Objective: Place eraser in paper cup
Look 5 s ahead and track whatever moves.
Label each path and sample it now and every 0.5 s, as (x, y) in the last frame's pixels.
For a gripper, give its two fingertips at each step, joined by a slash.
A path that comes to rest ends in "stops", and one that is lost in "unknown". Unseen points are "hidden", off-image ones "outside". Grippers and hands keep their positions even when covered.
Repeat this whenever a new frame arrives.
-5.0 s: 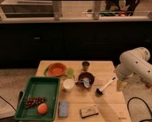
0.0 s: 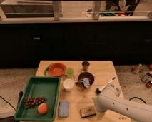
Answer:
tan eraser with black felt: (89, 112) (89, 112) (89, 112) (89, 112) (89, 112) (90, 112) (91, 112) (92, 112) (92, 112) (93, 111) (94, 111)
robot's right gripper: (99, 117)/(92, 98) (99, 118)/(92, 98) (98, 118)/(93, 99) (98, 119)/(92, 100) (94, 120)/(87, 101) (92, 116)/(88, 104) (91, 110)/(90, 108) (92, 109)/(92, 108) (95, 110)/(93, 107) (96, 110)/(94, 105) (97, 113)/(93, 102)

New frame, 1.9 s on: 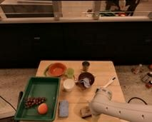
tan eraser with black felt: (89, 112) (90, 112) (91, 112) (91, 112) (92, 112) (93, 112) (94, 111) (94, 109) (93, 107) (92, 104) (92, 102)
robot's right gripper: (95, 120)/(88, 101) (93, 117)/(87, 102) (91, 111)/(90, 108) (92, 109)/(91, 108) (94, 110)/(94, 108) (95, 110)/(93, 106) (97, 112)/(93, 102) (96, 109)/(94, 102) (96, 107)/(95, 103) (97, 105)/(96, 101) (97, 101)/(96, 99)

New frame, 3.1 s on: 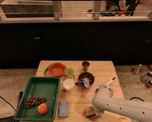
tan eraser with black felt: (94, 111) (93, 109) (93, 106) (92, 104) (91, 101) (91, 99) (90, 96) (89, 94) (89, 91) (88, 89) (87, 86)
robot's right gripper: (97, 113)/(93, 102) (96, 107)/(95, 103) (96, 107)/(95, 102) (97, 105)/(96, 101) (97, 100)/(96, 99) (95, 97)/(94, 95) (93, 93)/(92, 92) (91, 90)/(90, 89) (91, 88)/(90, 87) (90, 86)/(89, 84) (89, 83)/(89, 82)

